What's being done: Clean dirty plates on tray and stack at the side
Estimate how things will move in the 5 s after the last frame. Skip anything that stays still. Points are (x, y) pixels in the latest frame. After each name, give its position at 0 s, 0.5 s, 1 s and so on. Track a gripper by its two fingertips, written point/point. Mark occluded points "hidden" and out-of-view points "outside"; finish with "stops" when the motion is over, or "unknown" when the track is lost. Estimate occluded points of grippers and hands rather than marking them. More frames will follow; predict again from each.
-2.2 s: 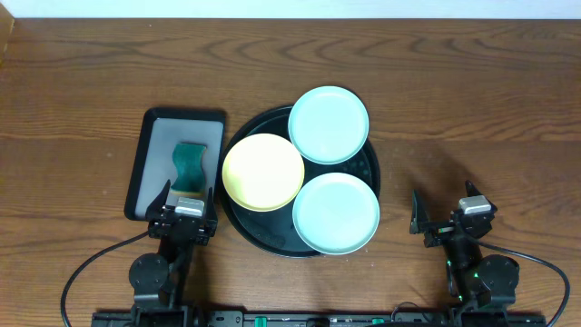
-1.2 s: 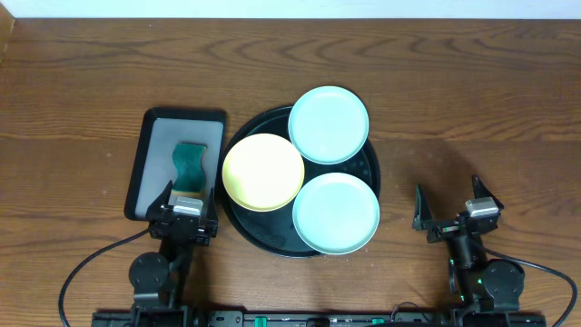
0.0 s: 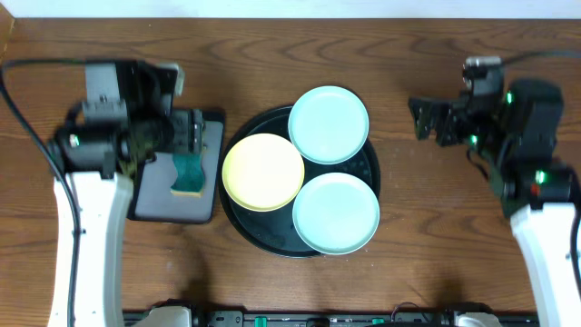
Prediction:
green and yellow sponge: (189, 169) (189, 169) (189, 169) (189, 169) (189, 169) (189, 169) (189, 169) (190, 168) (183, 153) (175, 140) (177, 140)
robot's left gripper: (164, 124)/(202, 125) (170, 114)/(212, 113) (165, 115)/(211, 112) (148, 124)/(194, 115) (153, 130)/(196, 121) (164, 151)/(193, 146) (176, 173)/(200, 169) (189, 171)/(192, 170) (186, 167)/(188, 167) (171, 139)/(173, 138) (174, 140)/(177, 139)
robot's right gripper: (410, 99)/(456, 94) (373, 100)/(412, 100) (311, 138)/(335, 137) (299, 166)/(311, 165) (301, 167)/(302, 167) stops

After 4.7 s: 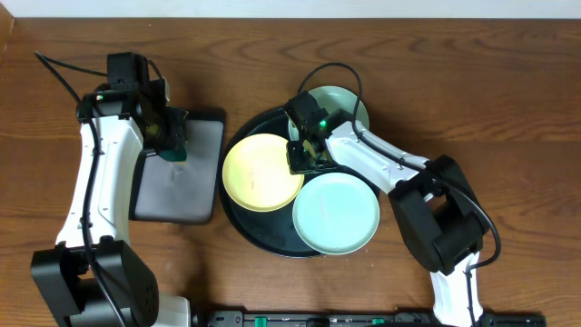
green and yellow sponge: (173, 139) (179, 140) (208, 147) (236, 162) (259, 167) (253, 171) (252, 168) (253, 165) (264, 164) (255, 160) (232, 142)
robot's left gripper: (170, 139)/(173, 139) (175, 140)/(177, 139) (213, 146)/(216, 145) (240, 168)/(243, 167) (267, 168)/(269, 168) (237, 174)/(240, 173) (261, 171)/(263, 170) (246, 167)/(248, 166) (272, 170)/(274, 170) (249, 160)/(251, 160) (208, 121)/(210, 120)

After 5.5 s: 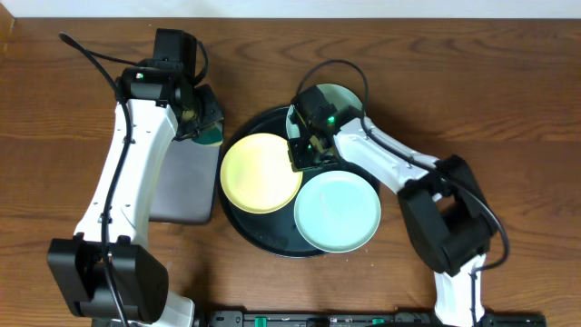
yellow plate: (261, 174) (279, 143) (282, 116) (291, 101) (308, 117) (438, 105) (443, 141) (435, 148) stops
mint green plate: (337, 212) (337, 212) (337, 212) (337, 212) (337, 212) (337, 212) (337, 212) (337, 212) (337, 212) (337, 212) (314, 210)
robot's right gripper: (298, 163)/(298, 163) (316, 127)/(316, 127) (317, 116)/(317, 116) (324, 106)/(324, 106) (348, 105)/(348, 105) (496, 116)/(496, 116) (481, 156)/(482, 156) (463, 170)/(471, 175) (391, 165)/(408, 167) (369, 198)/(380, 197) (346, 195)/(346, 195)

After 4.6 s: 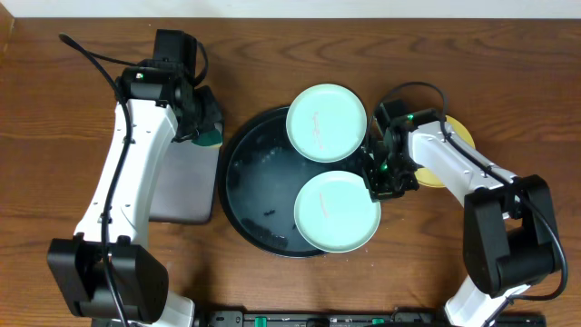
green and yellow sponge: (208, 125) (215, 135) (237, 159) (265, 182) (268, 188) (269, 186) (273, 193) (265, 187) (261, 190) (257, 198) (262, 198)
mint green plate: (337, 212) (307, 207) (279, 196) stops
robot's left gripper: (200, 124)/(202, 123) (202, 125)/(205, 124) (231, 156)/(234, 155) (260, 181)/(262, 180) (273, 190)/(275, 190) (255, 186)/(258, 185) (287, 194)/(289, 193) (254, 196)/(256, 195) (271, 196)/(274, 195) (252, 207)/(254, 207) (263, 192)/(265, 192)
robot's right gripper: (373, 200)/(376, 199) (333, 190)/(333, 190) (318, 190)/(318, 190) stops

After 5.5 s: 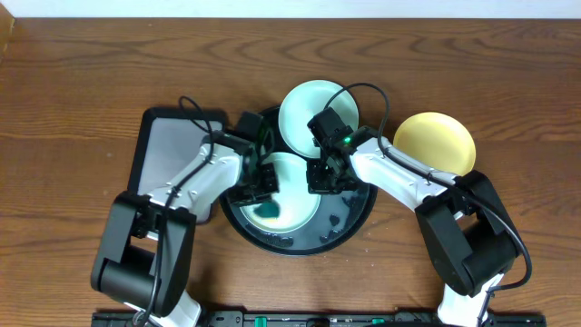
green and yellow sponge: (267, 198) (263, 166) (242, 141) (232, 135) stops
mint green plate: (279, 193) (278, 191) (281, 185) (290, 170) (312, 144) (318, 129) (339, 121) (362, 115) (434, 123) (448, 136) (435, 148)
mint green plate: (319, 119) (320, 119) (321, 120) (321, 120) (321, 120) (326, 100) (324, 107) (321, 120) stops
robot's left gripper: (265, 199)/(267, 199) (257, 173)/(259, 173) (238, 135)/(240, 134) (224, 132)/(226, 131) stops
robot's right gripper: (317, 189)/(317, 189) (317, 188)/(317, 188) (317, 188)/(317, 188) (327, 157)/(327, 157) (356, 129)/(356, 129) (360, 104)/(360, 104) (360, 110)/(360, 110) (406, 106)/(406, 106) (511, 131)/(511, 131) (487, 148)/(492, 150) (426, 116)/(443, 119)

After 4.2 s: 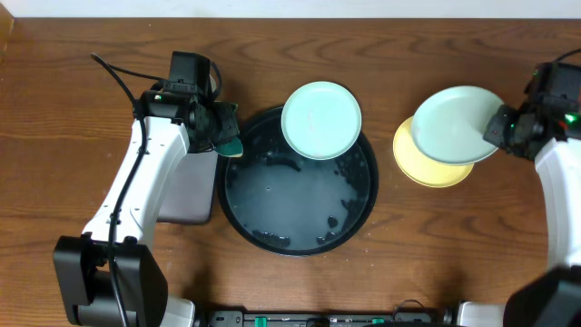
green and yellow sponge: (230, 135) (230, 135) (230, 135) (230, 135) (230, 135) (230, 135) (246, 145) (262, 161) (275, 176) (283, 175) (279, 174)
mint green plate: (458, 125) (442, 141) (435, 148) stops
mint green plate: (321, 120) (321, 120) (321, 120) (319, 121) (313, 128) (294, 148) (282, 163) stops
robot's left gripper: (224, 133)/(226, 132) (224, 133)/(226, 132) (224, 133)/(226, 132) (224, 133)/(226, 132) (224, 133)/(226, 132) (224, 133)/(226, 132) (242, 140)/(245, 139) (267, 166)/(269, 166) (280, 178)/(282, 178) (265, 168)/(267, 168) (289, 173)/(291, 173)
robot's right gripper: (505, 135)/(505, 135) (474, 143)/(486, 148) (397, 96)/(416, 97) (352, 110)/(364, 109) (349, 116)/(349, 116) (331, 139)/(331, 139) (318, 163)/(318, 163) stops

